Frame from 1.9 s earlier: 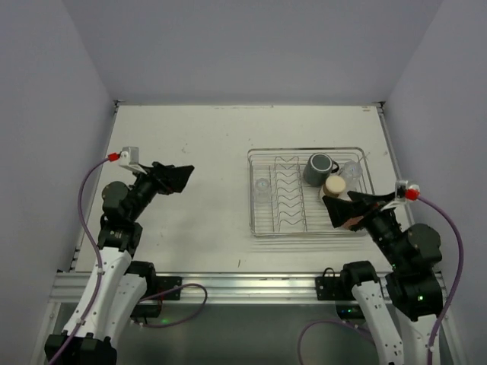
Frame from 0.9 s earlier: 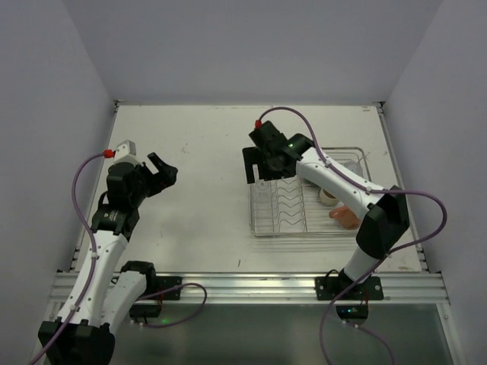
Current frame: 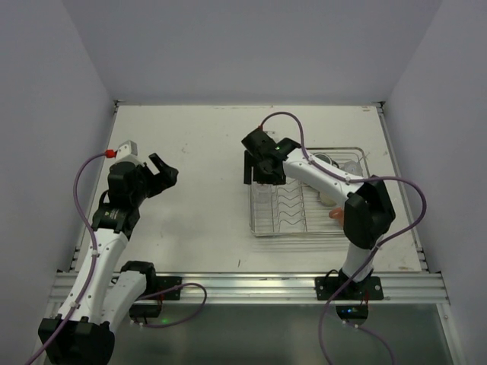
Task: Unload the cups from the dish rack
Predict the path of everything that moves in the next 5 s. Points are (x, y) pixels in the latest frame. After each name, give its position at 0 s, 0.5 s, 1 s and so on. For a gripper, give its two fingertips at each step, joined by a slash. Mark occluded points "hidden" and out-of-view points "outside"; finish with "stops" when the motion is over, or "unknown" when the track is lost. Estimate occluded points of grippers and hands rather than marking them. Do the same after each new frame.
small clear glass: (263, 190) (263, 190) (263, 189) (265, 184) (276, 176) (249, 183) (245, 180) (241, 182) (238, 173) (211, 151) hidden
robot's left gripper: (155, 180)/(176, 171) (156, 181)/(177, 171) (157, 181)/(178, 172) (167, 179)/(182, 173) (201, 178)/(209, 178) (232, 188)/(231, 192) (237, 189)/(236, 192) (241, 184)/(240, 186) (242, 185)/(242, 185) (210, 152)/(211, 152) (169, 177)/(169, 176)
robot's right gripper: (250, 183)/(272, 183) (252, 184)/(270, 185) (255, 185)/(265, 185) (259, 179)/(272, 180) (272, 172)/(283, 175) (253, 176)/(260, 178) (250, 175)/(255, 177) (246, 177)/(250, 179) (247, 178)/(252, 181) (261, 178)/(279, 181) (304, 169)/(331, 176)

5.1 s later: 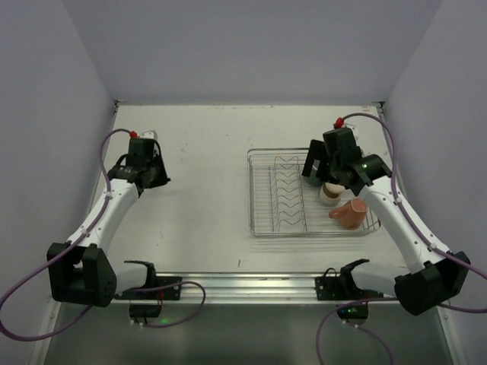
cream cup with brown band: (332, 190) (332, 190) (332, 190) (332, 190) (332, 190) (332, 190) (330, 190) (321, 172) (293, 168) (276, 165) (262, 164)
robot's left gripper: (165, 180)/(165, 180) (158, 188)/(158, 188) (156, 187)/(160, 186) (151, 177)/(161, 174) (154, 149)/(164, 147) (162, 145)/(173, 144) (164, 145)/(174, 143) (188, 150)/(195, 150) (228, 168)/(229, 171) (246, 175)/(247, 178) (262, 173)/(263, 176)
robot's right gripper: (307, 170)/(334, 177) (317, 175)/(345, 182) (321, 178)/(349, 185) (325, 182)/(353, 189) (323, 182)/(350, 190) (320, 182)/(345, 189) (323, 183)/(341, 188) (326, 163)/(345, 169) (290, 164)/(299, 170) (280, 158)/(283, 165) (264, 164)/(267, 170)

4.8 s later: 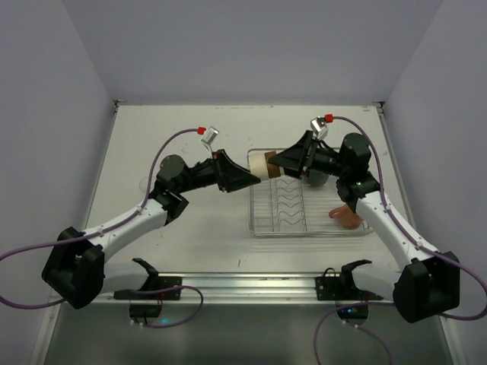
cream cup with brown band: (267, 166) (252, 161) (225, 158) (193, 171) (181, 185) (179, 189) stops
robot's left gripper: (258, 176)/(260, 179) (264, 171)/(264, 171) (226, 159)/(227, 159) (196, 182)/(198, 182) (188, 192)/(189, 192) (185, 194)/(190, 194) (180, 178)/(191, 179) (177, 152)/(189, 153) (182, 155)/(194, 156) (184, 157)/(196, 158) (188, 157)/(200, 158)
robot's right gripper: (270, 161)/(272, 167) (263, 162)/(266, 168) (281, 157)/(298, 166) (319, 166)/(346, 177) (332, 169)/(359, 180) (337, 171)/(363, 182) (338, 174)/(364, 186) (339, 175)/(364, 187) (338, 169)/(362, 181) (342, 169)/(358, 177) (346, 164)/(363, 173)

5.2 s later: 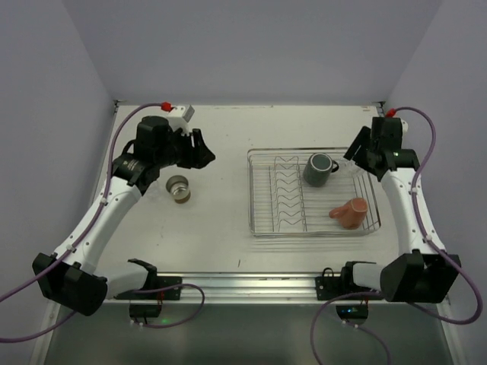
large clear glass: (355, 163) (319, 159) (288, 161) (270, 162) (260, 162) (245, 157) (218, 159) (209, 177) (209, 184) stops
robot's left gripper: (202, 155)/(215, 156) (229, 160)/(235, 165) (246, 168)/(249, 174) (255, 169)/(259, 174) (261, 172)/(262, 172) (248, 165)/(249, 165) (221, 171)/(222, 171) (213, 189)/(214, 189) (217, 190)/(218, 191) (215, 189)/(220, 190) (213, 181)/(223, 183)
robot's right gripper: (350, 156)/(368, 166) (316, 155)/(328, 163) (295, 157)/(298, 165) (277, 160)/(279, 168) (267, 161)/(269, 168) (268, 163)/(277, 171) (300, 159)/(325, 169) (307, 163)/(332, 174) (305, 164)/(330, 176) (307, 165)/(331, 177) (310, 165)/(333, 179)

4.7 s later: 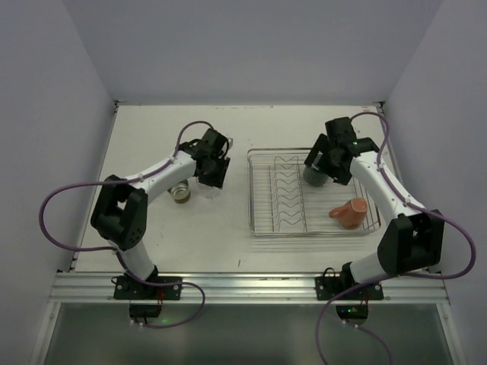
dark grey-green mug: (319, 170) (319, 170) (318, 169) (318, 169) (318, 169) (323, 165) (318, 162) (301, 161) (298, 158) (296, 157) (293, 160)
robot's left gripper: (214, 185)/(222, 187) (213, 166)/(225, 169) (214, 165)/(226, 168) (213, 164)/(226, 168) (213, 164)/(226, 168) (220, 160)/(232, 164) (248, 163)/(255, 171) (260, 166)/(261, 174) (275, 169)/(277, 176) (293, 162)/(293, 168) (295, 166)/(294, 166)
robot's right gripper: (310, 166)/(333, 179) (308, 163)/(330, 176) (308, 157)/(331, 170) (308, 159)/(330, 171) (309, 159)/(330, 171) (316, 149)/(337, 162) (313, 150)/(330, 165) (301, 150)/(311, 165) (300, 148)/(306, 162) (299, 148)/(304, 162) (298, 151)/(301, 164)

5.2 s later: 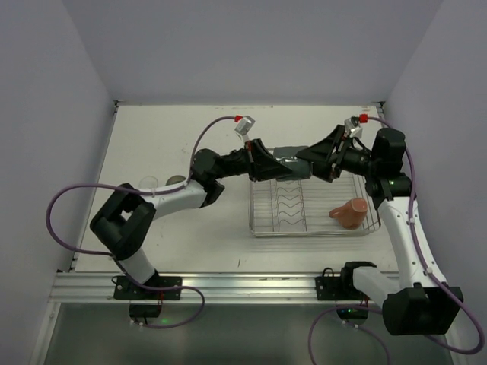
dark grey-green mug: (292, 163) (257, 157) (207, 205) (199, 218) stops
terracotta mug: (351, 214) (351, 214) (351, 214) (351, 214) (351, 214) (351, 214) (351, 214) (350, 213) (350, 212) (344, 197) (336, 181)
robot's left gripper: (293, 169)/(293, 169) (263, 161)/(264, 162) (216, 208)/(218, 208) (211, 222)/(212, 222) (211, 223)/(213, 224) (209, 220)/(217, 221) (212, 214)/(220, 216) (213, 214)/(221, 216) (214, 211)/(222, 213) (212, 206)/(222, 208) (243, 177)/(255, 184)
robot's right gripper: (298, 155)/(302, 167) (314, 173)/(333, 185) (342, 186)/(366, 204) (341, 195)/(364, 213) (340, 199)/(363, 218) (348, 202)/(371, 222) (346, 199)/(367, 219) (346, 203)/(361, 217) (346, 202)/(362, 216) (348, 188)/(363, 203) (337, 172)/(351, 187)

